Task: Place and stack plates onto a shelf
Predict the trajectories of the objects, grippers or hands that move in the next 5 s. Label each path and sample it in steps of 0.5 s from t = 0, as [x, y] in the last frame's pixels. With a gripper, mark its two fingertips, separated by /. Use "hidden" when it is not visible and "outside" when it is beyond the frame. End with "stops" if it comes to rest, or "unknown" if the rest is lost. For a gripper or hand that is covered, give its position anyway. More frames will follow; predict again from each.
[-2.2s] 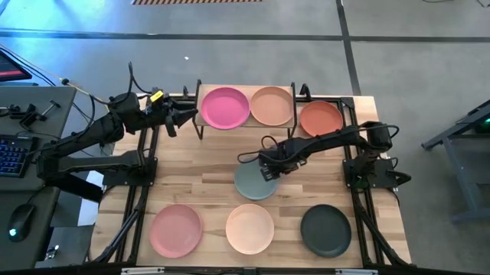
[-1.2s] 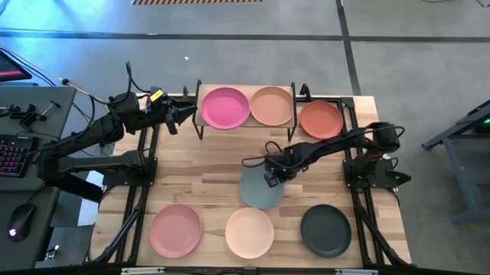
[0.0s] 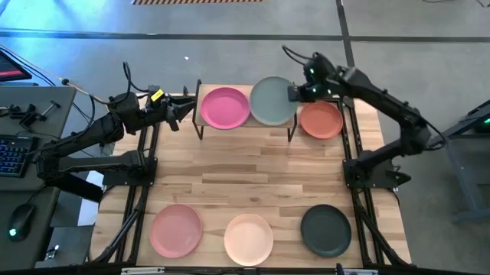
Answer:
robot's left gripper: [193, 99]/[196, 103] [193, 99]/[196, 103] [193, 98]/[196, 102] [193, 98]/[196, 102] [192, 96]/[195, 100] [191, 96]/[194, 99] [194, 96]/[197, 99] [229, 105]/[229, 105] [227, 111]/[227, 111] [225, 107]/[225, 107] [222, 88]/[222, 88]
robot's right gripper: [296, 98]/[296, 98] [295, 97]/[295, 97] [293, 97]/[294, 97] [300, 94]/[308, 91] [307, 103]/[308, 103] [303, 109]/[303, 109] [298, 100]/[298, 100] [297, 88]/[297, 88] [295, 91]/[295, 91] [296, 102]/[296, 102] [297, 102]/[297, 102]

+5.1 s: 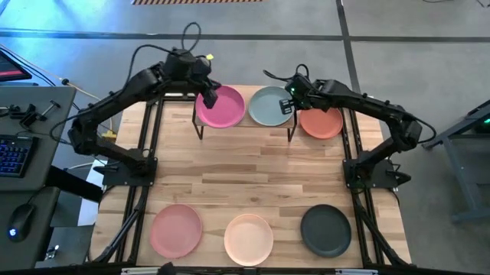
robot's left gripper: [220, 85]/[220, 85] [212, 80]/[212, 80] [203, 76]/[203, 76] [199, 76]/[199, 76] [199, 76]/[199, 76] [199, 77]/[199, 77] [192, 101]/[192, 101] [184, 107]/[184, 107] stops
robot's right gripper: [296, 102]/[296, 102] [296, 102]/[296, 102] [288, 112]/[288, 112] [299, 111]/[299, 111] [294, 110]/[294, 110] [292, 106]/[292, 106] [304, 118]/[304, 118] [303, 117]/[303, 117] [329, 126]/[333, 127] [329, 132]/[337, 137] [330, 132]/[335, 138]

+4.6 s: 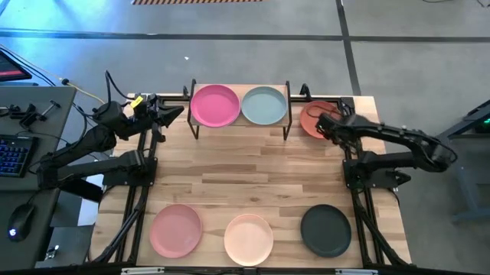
terracotta plate: [321, 119] [321, 119] [321, 119] [318, 117] [319, 101] [309, 72] [269, 94] [266, 102] stops
robot's left gripper: [185, 108]/[185, 108] [185, 108]/[185, 108] [185, 108]/[185, 108] [185, 108]/[185, 108] [185, 108]/[185, 108] [185, 108]/[185, 108] [184, 106]/[184, 106] [184, 105]/[184, 105] [184, 105]/[184, 105] [184, 105]/[184, 105] [190, 134]/[190, 134]
robot's right gripper: [331, 138]/[339, 143] [329, 131]/[334, 137] [328, 134]/[331, 139] [329, 136]/[329, 136] [340, 117]/[340, 117] [331, 83]/[331, 83] [292, 88]/[292, 88] [286, 94]/[286, 94] [284, 94]/[285, 94] [284, 92]/[292, 90] [295, 100]/[304, 93]

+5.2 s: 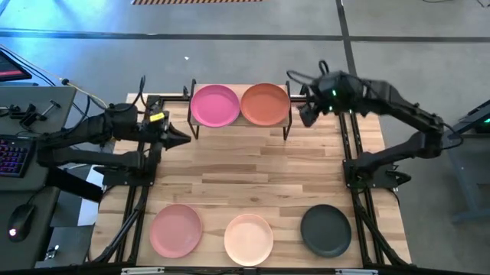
light pink plate: [175, 231] [175, 231] [175, 231] [175, 231] [175, 231] [185, 223] [202, 210] [213, 132] [211, 105] [214, 102] [215, 105]
robot's left gripper: [191, 139]/[191, 140] [200, 134]/[200, 136] [201, 142]/[201, 150] [178, 200]/[174, 211] [184, 200]/[181, 210] [181, 212]/[181, 213] [196, 192]/[196, 192] [202, 98]/[202, 98] [196, 86]/[196, 86] [198, 88]/[199, 89] [202, 81]/[206, 85]
robot's right gripper: [297, 108]/[305, 101] [275, 140]/[277, 130] [276, 136]/[278, 126] [276, 132]/[280, 123] [276, 133]/[280, 124] [276, 134]/[280, 125] [276, 135]/[279, 126] stops

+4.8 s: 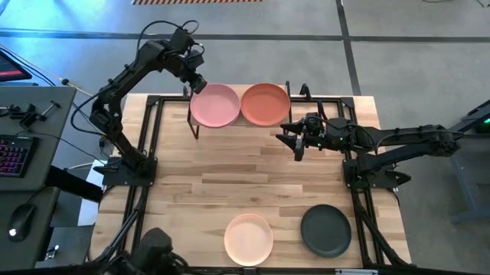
dark green plate: [325, 231] [325, 231] [326, 228] [327, 225] [323, 227] [308, 215] [272, 157] [263, 111] [266, 102] stops
robot's left gripper: [199, 82]/[203, 86] [206, 78]/[208, 84] [204, 109]/[203, 115] [203, 110]/[203, 115] [203, 109]/[203, 115] [203, 109]/[203, 115] [203, 109]/[203, 115] [203, 109]/[203, 115] [203, 109]/[203, 115] [203, 109]/[203, 115] [205, 115]/[204, 121]
robot's right gripper: [276, 135]/[280, 127] [300, 176]/[303, 166] [323, 213]/[326, 203] [328, 210]/[330, 201] [328, 207]/[328, 207] [321, 213]/[321, 213] [287, 152]/[287, 152] [286, 96]/[286, 96] [286, 92]/[286, 92] [281, 87]/[285, 86] [286, 113]/[290, 107]

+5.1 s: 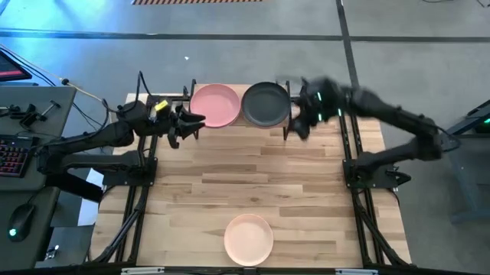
cream plate: [249, 240] [249, 240] [249, 240] [249, 240] [253, 241] [254, 206] [240, 109] [217, 102] stops
robot's left gripper: [206, 118]/[205, 124] [210, 127]/[210, 132] [209, 125]/[210, 130] [211, 133]/[211, 139] [207, 124]/[207, 130] [191, 111]/[192, 118] [176, 93]/[179, 101] [176, 93]/[179, 101] [177, 95]/[180, 103] [175, 94]/[178, 102] [175, 109]/[176, 115]
robot's right gripper: [285, 129]/[288, 123] [276, 176]/[279, 171] [261, 215]/[263, 207] [264, 229]/[268, 223] [267, 224]/[267, 224] [268, 189]/[268, 189] [261, 101]/[261, 101] [234, 94]/[234, 94] [233, 94]/[233, 94] [235, 90]/[241, 88] [266, 108]/[272, 102]

